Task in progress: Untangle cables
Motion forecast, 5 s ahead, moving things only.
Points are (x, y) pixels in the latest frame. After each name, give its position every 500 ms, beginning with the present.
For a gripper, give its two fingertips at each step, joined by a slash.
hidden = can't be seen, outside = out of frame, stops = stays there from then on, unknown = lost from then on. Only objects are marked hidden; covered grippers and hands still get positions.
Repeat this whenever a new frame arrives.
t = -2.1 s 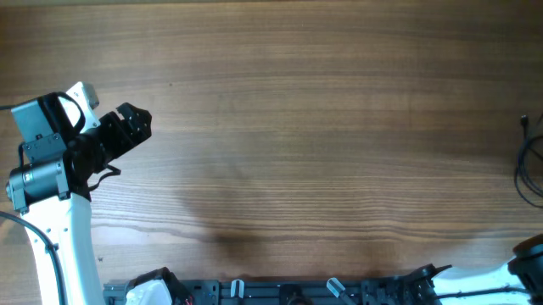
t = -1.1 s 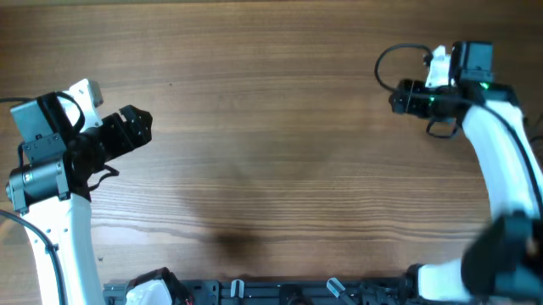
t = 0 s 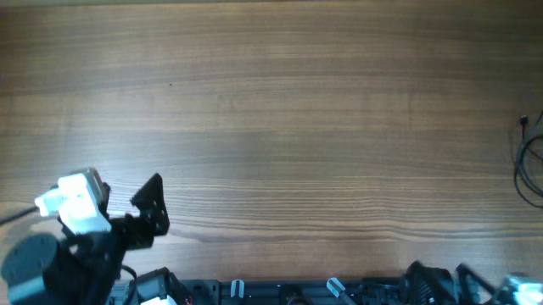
robot's left gripper: (111, 183)/(159, 175) (116, 192)/(167, 188) (124, 190)/(174, 189) stops
robot's right gripper: (417, 260)/(461, 264) outside (435, 290)/(496, 279) (434, 252)/(493, 245) outside (433, 179)/(513, 163) (407, 153)/(465, 141) (407, 152)/(451, 155) (410, 152)/(449, 159) (410, 152)/(448, 159) (404, 152)/(443, 157)

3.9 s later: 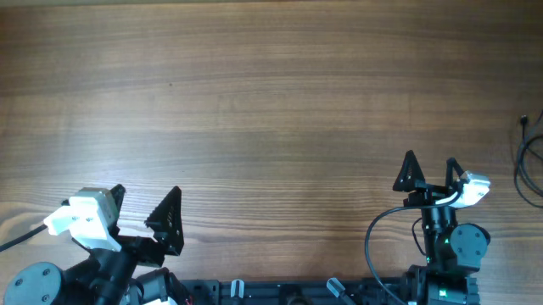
robot's left gripper: (125, 184)/(177, 187) (125, 184)/(177, 187) (125, 185)/(177, 187) (139, 238)/(196, 247) (154, 232)/(204, 239) (159, 185)/(207, 204) (162, 151)/(209, 174) (130, 155)/(175, 153) (132, 165)/(174, 158) stops

